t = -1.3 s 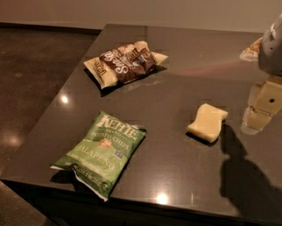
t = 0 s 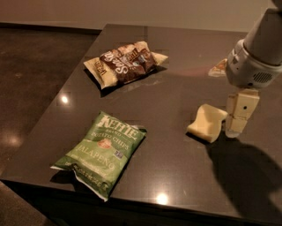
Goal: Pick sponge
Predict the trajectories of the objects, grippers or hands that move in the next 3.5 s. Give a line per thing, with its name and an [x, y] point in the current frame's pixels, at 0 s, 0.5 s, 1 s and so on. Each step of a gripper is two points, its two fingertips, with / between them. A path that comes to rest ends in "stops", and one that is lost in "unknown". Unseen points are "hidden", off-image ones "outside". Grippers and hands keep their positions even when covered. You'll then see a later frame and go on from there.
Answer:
yellow sponge: [207, 123] [207, 123] [207, 123] [207, 123] [204, 121] [204, 116] [205, 103] [206, 93]
robot gripper: [231, 136]/[210, 74] [227, 141]/[201, 82] [222, 147]/[192, 90] [216, 151]/[185, 98] [202, 140]/[185, 116] [201, 133]/[187, 113] [200, 120]/[188, 101] [201, 109]/[189, 90]

